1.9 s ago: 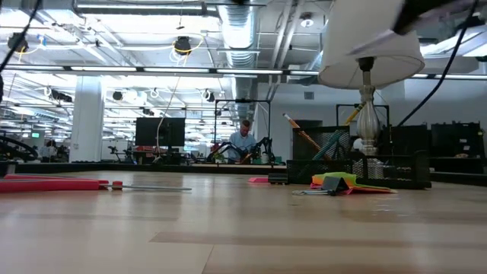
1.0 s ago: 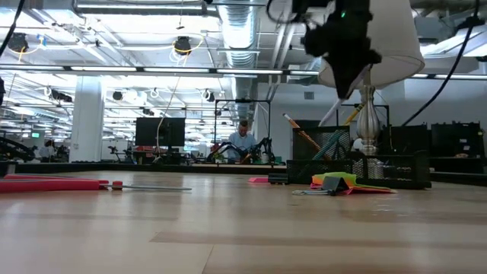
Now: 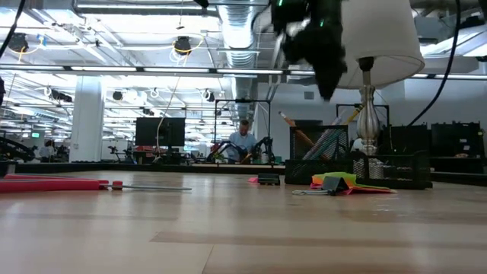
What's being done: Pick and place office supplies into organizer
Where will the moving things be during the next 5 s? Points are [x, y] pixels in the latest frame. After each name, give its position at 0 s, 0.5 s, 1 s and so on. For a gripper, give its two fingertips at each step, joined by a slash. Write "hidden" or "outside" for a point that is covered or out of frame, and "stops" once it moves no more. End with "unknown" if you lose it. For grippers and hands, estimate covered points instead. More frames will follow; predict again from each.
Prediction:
red scissors: [84, 184] [84, 184] [84, 184] [84, 184] [83, 184] [95, 172] [162, 114] [234, 39] [263, 73] [269, 95] [272, 103]
robot's left gripper: [207, 7]/[204, 3] [158, 34]/[154, 29] [79, 119]/[69, 117] [67, 178]/[56, 178] [73, 184]/[64, 185] [66, 196]/[58, 198] [122, 156]/[122, 157] [229, 31]/[229, 32] [254, 56]/[254, 56] [268, 70]/[268, 71] [268, 80]/[267, 81]
robot's right gripper: [323, 99]/[325, 102] [328, 1]/[330, 9] [372, 3]/[373, 15] [407, 25]/[406, 39] [404, 33]/[403, 47] [418, 22]/[415, 42] outside outside outside outside outside

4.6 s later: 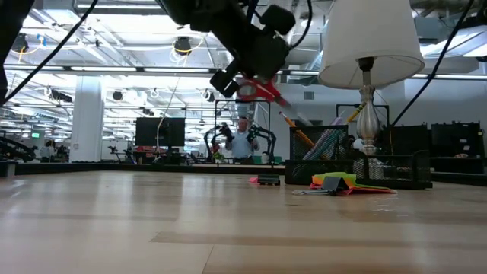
red scissors: [270, 97] [275, 107] [287, 125] [299, 128] stops
black mesh desk organizer: [355, 162] [354, 162] [348, 160] [344, 162] stops
robot's left gripper: [268, 74]/[268, 74] [268, 82]/[268, 82] [287, 97]/[285, 99] [305, 90]/[298, 97] [294, 33]/[290, 44] outside [237, 70]/[237, 65] [254, 135]/[254, 134] [266, 123]/[266, 121] stops
robot's right gripper: outside outside outside outside outside outside outside [448, 146]/[437, 151] [361, 163]/[365, 161] [346, 183]/[354, 182] [345, 188]/[354, 187]

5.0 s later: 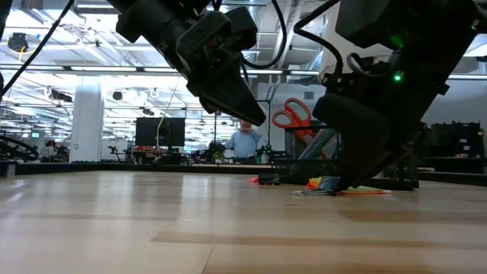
neon sticky notes: [347, 186] [343, 184] [343, 184] [349, 184] [358, 185] [367, 185] [389, 113] [382, 98] [378, 119] [381, 154] [371, 177]
black binder clip: [325, 186] [322, 186] [322, 186] [320, 186] [318, 186] [315, 186] [312, 187] stops
robot's left gripper: [264, 122]/[264, 120] [261, 124]/[262, 122] [260, 122]/[260, 120] [260, 122]/[260, 120] [256, 125]/[256, 124] [256, 126]/[256, 124] [256, 126]/[256, 124] [252, 128]/[252, 126] [253, 124]/[252, 122] stops
robot's right gripper: [345, 188]/[354, 187] [319, 151]/[330, 152] [307, 153]/[319, 156] [311, 160]/[323, 162] [317, 191]/[329, 191] [336, 198]/[337, 198] [379, 110]/[379, 110] [378, 90]/[378, 90] [374, 115]/[374, 115] [375, 144]/[375, 144] [364, 144]/[366, 144]

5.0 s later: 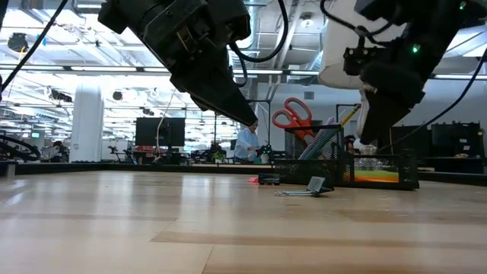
robot's left gripper: [255, 122]/[254, 120] [255, 122]/[255, 119] [321, 164]/[323, 163] [315, 160]/[327, 161] [310, 167]/[325, 167] [309, 168]/[325, 168] [310, 167]/[326, 166] [316, 183]/[335, 186] [322, 203]/[344, 208] [342, 175]/[355, 175] [335, 115]/[348, 118]
robot's right gripper: [364, 144]/[366, 144] [346, 105]/[343, 112] [440, 174]/[425, 180] [418, 164]/[407, 169] [399, 163]/[391, 168] [419, 223]/[412, 222] [423, 223]/[415, 222] [424, 224]/[416, 223] [424, 224]/[415, 223] [424, 224]/[416, 223] [433, 224]/[423, 223]

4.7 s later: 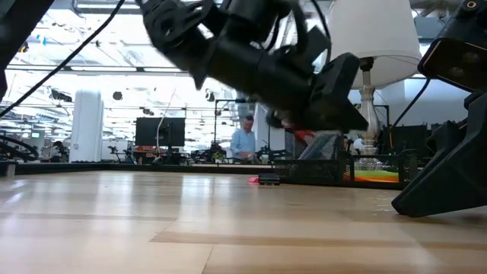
robot's left gripper: [353, 127]/[367, 125] [314, 125]/[326, 130] [309, 132]/[324, 139] [291, 134]/[296, 145] [205, 88]/[214, 98] [195, 164]/[203, 176] [239, 124]/[248, 128] [220, 62]/[228, 62] [209, 56]/[215, 57] stops
robot's right gripper: [425, 224]/[417, 223] [435, 223]/[425, 223] [432, 222]/[422, 221] [432, 221]/[422, 221] [449, 217]/[437, 218] [404, 206]/[399, 208] [342, 198]/[343, 199] [291, 188]/[297, 185] [271, 181]/[278, 170] [263, 185]/[270, 178] [265, 185]/[270, 180]

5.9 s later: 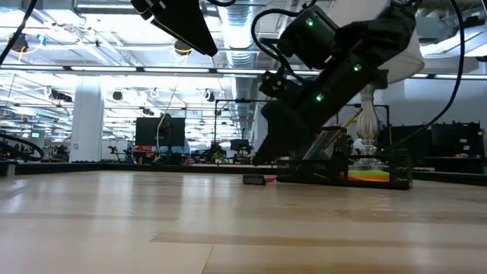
black binder clip: [254, 180] [253, 179] [253, 179] [253, 179] [252, 179] [250, 178] [268, 164] [286, 149] hidden hidden hidden
robot's left gripper: [208, 53]/[214, 55] [206, 54]/[213, 56] [203, 57]/[207, 58] [196, 59]/[198, 62] [186, 55]/[186, 57] [175, 48]/[175, 47] [167, 43]/[167, 40] [167, 43]/[167, 39] [168, 42]/[167, 39] [161, 37]/[159, 32] [160, 36]/[158, 31]
robot's right gripper: [253, 164]/[255, 163] [267, 155]/[268, 155] [270, 165]/[264, 158] [263, 179]/[243, 166] [260, 191]/[236, 180] [265, 198]/[241, 188] [263, 198]/[247, 193] [276, 170]/[264, 166] [297, 142]/[289, 138] [297, 161]/[290, 155] [304, 163]/[294, 157]

